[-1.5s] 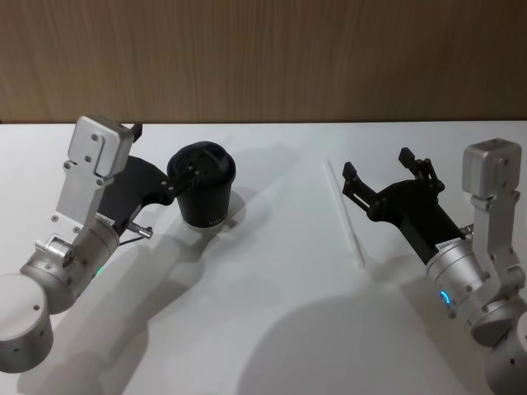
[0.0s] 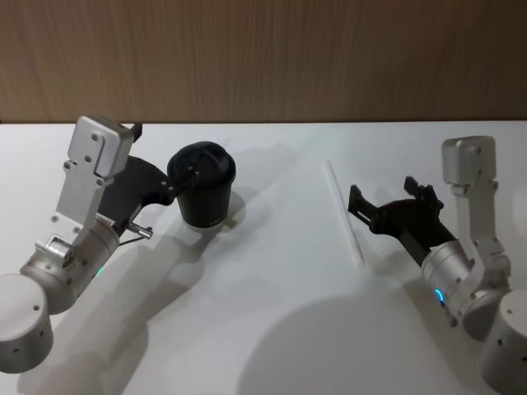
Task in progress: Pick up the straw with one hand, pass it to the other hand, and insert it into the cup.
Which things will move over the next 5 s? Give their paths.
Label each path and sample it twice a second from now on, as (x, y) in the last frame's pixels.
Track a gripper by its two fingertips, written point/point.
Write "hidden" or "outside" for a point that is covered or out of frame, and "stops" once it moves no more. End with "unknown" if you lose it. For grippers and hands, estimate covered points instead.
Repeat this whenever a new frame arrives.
white straw: (344, 211) (344, 211) (344, 211) (344, 211) (344, 211) (344, 211) (344, 211) (337, 211) (338, 195) (343, 147) (336, 87)
robot's right gripper: (355, 190)/(408, 180) (351, 209)/(403, 197) (351, 220)/(402, 206) (345, 230)/(395, 215) (339, 238)/(387, 222) (343, 238)/(376, 227) (351, 242)/(363, 239) (354, 245)/(358, 244) (357, 234)/(359, 233) (364, 186)/(366, 185) (363, 136)/(365, 135)

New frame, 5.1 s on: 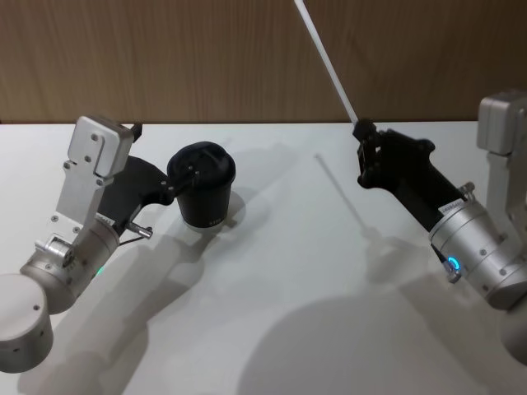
white straw: (333, 75) (299, 68) (265, 60) (239, 58) (224, 65) (209, 71) (208, 72) stops
robot's left gripper: (140, 126)/(194, 155) (140, 126)/(194, 155) (140, 126)/(194, 155) (140, 126)/(194, 155) (140, 126)/(194, 155) (140, 123)/(195, 151) (129, 113)/(186, 140) (113, 119)/(168, 146) (107, 123)/(153, 149) (97, 110)/(135, 134) (114, 105)/(142, 129)
robot's right gripper: (361, 125)/(362, 124) (327, 90)/(328, 89) (284, 88)/(286, 86) (268, 96)/(269, 95) (252, 105)/(253, 104) (242, 113)/(243, 112) (239, 115)/(240, 114) stops

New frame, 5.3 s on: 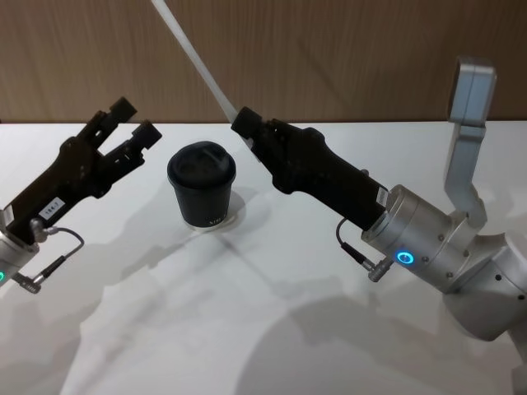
robot's left gripper: (130, 101)/(153, 124) (148, 88)/(168, 112) (168, 75)/(186, 100) (175, 61)/(193, 87) (181, 48)/(199, 73) (185, 36)/(201, 61) (187, 25)/(201, 50) (190, 17)/(202, 41) (189, 14)/(199, 30) (192, 20)/(195, 25) (191, 24)/(192, 26)

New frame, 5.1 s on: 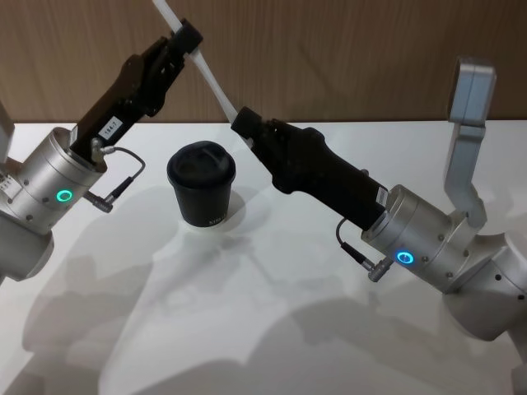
white straw: (207, 74) (204, 74) (200, 74) (196, 75) (195, 77) (194, 78) (189, 72) (183, 71) (179, 76) (178, 79) (178, 81)
robot's left gripper: (190, 24)/(192, 27) (188, 27)/(189, 28) (186, 27)/(187, 28) (187, 37)/(188, 38) (196, 55)/(197, 56) (199, 64)/(201, 66) (193, 59)/(194, 60) (186, 58)/(188, 60) (183, 62)/(185, 64) (181, 65)/(183, 66) (185, 69)/(187, 70)
robot's right gripper: (238, 116)/(239, 115) (230, 117)/(239, 109) (220, 123)/(245, 102) (218, 127)/(249, 101) stops

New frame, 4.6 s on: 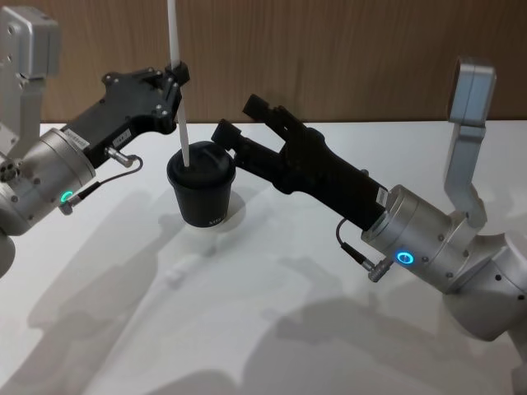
white straw: (178, 80) (179, 81) (179, 82) (181, 84) (181, 92) (181, 113) (181, 143) (181, 160) stops
robot's left gripper: (182, 66)/(183, 67) (185, 69)/(187, 70) (184, 70)/(186, 71) (184, 72)/(186, 73) (185, 77)/(187, 78) (187, 90)/(189, 91) (189, 99)/(197, 104) (180, 94)/(207, 111) (163, 100)/(209, 131) (153, 115)/(200, 146) (148, 125)/(196, 155)
robot's right gripper: (218, 127)/(249, 101) (218, 127)/(249, 101) (218, 127)/(249, 101) (218, 127)/(249, 101) (218, 127)/(249, 101) (218, 127)/(249, 101) (218, 127)/(249, 101) (218, 127)/(249, 101) (218, 127)/(249, 101) (216, 137)/(250, 106) (235, 163)/(274, 130)

